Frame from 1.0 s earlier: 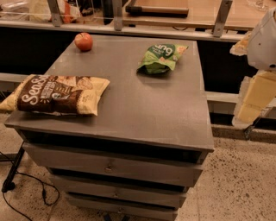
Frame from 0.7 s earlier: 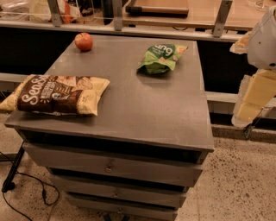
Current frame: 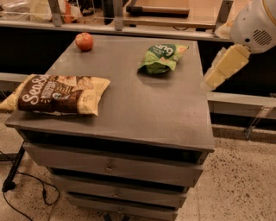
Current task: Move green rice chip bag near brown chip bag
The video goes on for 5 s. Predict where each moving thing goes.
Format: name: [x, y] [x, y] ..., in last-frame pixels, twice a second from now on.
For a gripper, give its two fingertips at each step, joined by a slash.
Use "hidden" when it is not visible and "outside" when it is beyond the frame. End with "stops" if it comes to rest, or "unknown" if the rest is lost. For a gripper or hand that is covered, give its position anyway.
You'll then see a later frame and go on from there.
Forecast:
green rice chip bag: [161, 59] [161, 59] [161, 59] [161, 59] [161, 59] [161, 59] [161, 59] [160, 57] [158, 53] [157, 52] [151, 55]
robot gripper with yellow fingers: [204, 88]/[216, 33] [189, 70]/[213, 25] [182, 66]/[213, 24] [177, 67]/[208, 26] [168, 72]/[196, 32] [160, 76]/[185, 39] [153, 76]/[175, 39] [150, 72]/[169, 40] [151, 68]/[161, 48] [153, 62]/[158, 51] [148, 57]/[152, 50]

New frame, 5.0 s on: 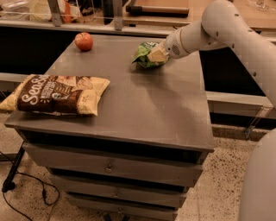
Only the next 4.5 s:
green rice chip bag: [151, 55] [141, 61] [132, 70] [121, 80] [111, 88] [109, 92] [110, 98] [112, 102] stops
brown chip bag: [56, 95] [56, 95] [56, 95] [54, 95] [48, 96] stops
robot gripper with yellow fingers: [148, 57]/[152, 50] [138, 61]/[142, 55] [130, 70]/[134, 63] [118, 82]/[122, 74] [104, 91]/[109, 82] [101, 94]/[106, 86] [100, 102]/[109, 86] [103, 111]/[119, 80] [112, 118]/[136, 68] [138, 100]/[157, 54]

